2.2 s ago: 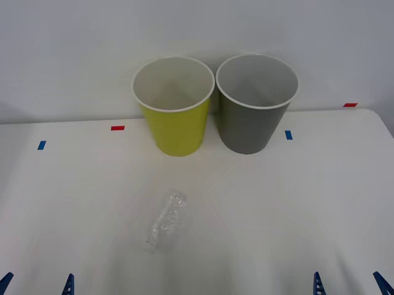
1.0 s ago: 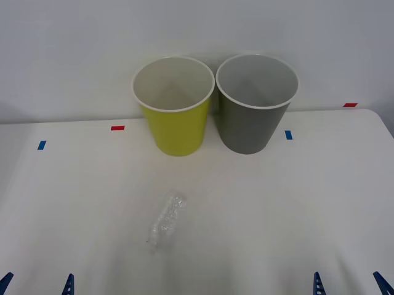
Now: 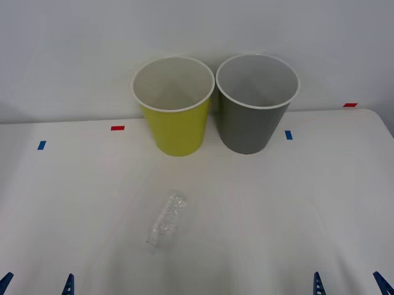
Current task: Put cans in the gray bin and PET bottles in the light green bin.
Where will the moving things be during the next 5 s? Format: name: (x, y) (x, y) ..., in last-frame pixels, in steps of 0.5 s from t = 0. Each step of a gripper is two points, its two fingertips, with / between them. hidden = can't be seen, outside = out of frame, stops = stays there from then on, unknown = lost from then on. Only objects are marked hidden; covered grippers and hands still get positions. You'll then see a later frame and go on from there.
robot's left gripper: (69, 277)/(13, 276) (69, 277)/(13, 276) (70, 278)/(16, 276) (75, 274)/(29, 267) (91, 254)/(50, 241) (101, 243)/(63, 225) (103, 233)/(67, 213) (107, 229)/(72, 209) (114, 230)/(80, 204) (128, 238)/(98, 207) (144, 231)/(114, 201)

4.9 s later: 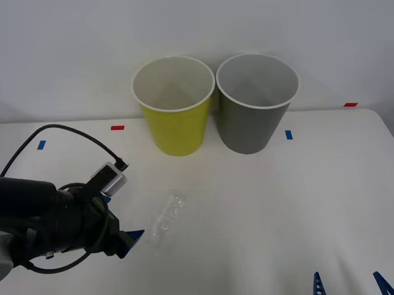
robot's left gripper: (140, 232)/(110, 202) (152, 233)/(119, 207) (170, 231)/(134, 209) (179, 225)/(143, 204) (189, 221)/(153, 201) (190, 219)/(155, 200) (184, 220)/(149, 200) (188, 220)/(154, 201) (187, 219)/(153, 202) (191, 217)/(157, 201) (192, 218)/(158, 203)

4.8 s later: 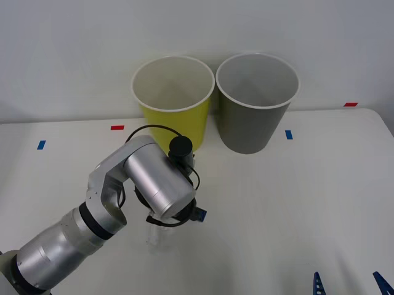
clear plastic bottle: (167, 221) (167, 221) (168, 221) (169, 221) (171, 219) (173, 207) (171, 175) (149, 146) (114, 115) (108, 63) (136, 36)
robot's left gripper: (191, 216)/(158, 201) (194, 218)/(160, 204) (192, 217)/(166, 206) (181, 209)/(178, 208) (182, 209)/(180, 208) (187, 192)/(185, 190) (185, 161)/(182, 159) (166, 131)/(164, 129) (130, 94)/(127, 92) (122, 42)/(119, 39) outside

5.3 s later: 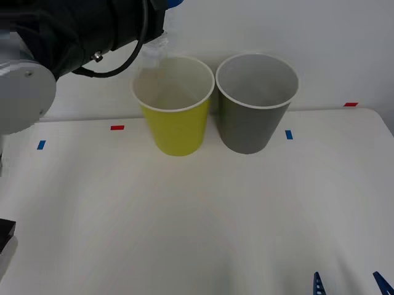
clear plastic bottle: (155, 25) (167, 26) (178, 28) (177, 32) (175, 34) hidden hidden hidden hidden hidden hidden
robot's left gripper: outside outside outside (193, 0)/outside (185, 3)/(181, 2) (204, 10)/outside (206, 11)/outside (186, 14)/outside (126, 22)/(75, 12) (86, 60)/(32, 52) (65, 104)/(11, 101)

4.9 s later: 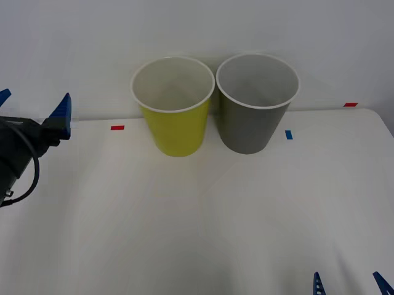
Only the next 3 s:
robot's left gripper: (66, 98)/(12, 94) (58, 129)/(4, 128) (60, 164)/(8, 162) (53, 214)/outside (48, 256)/outside (43, 275)/outside (43, 276)/outside

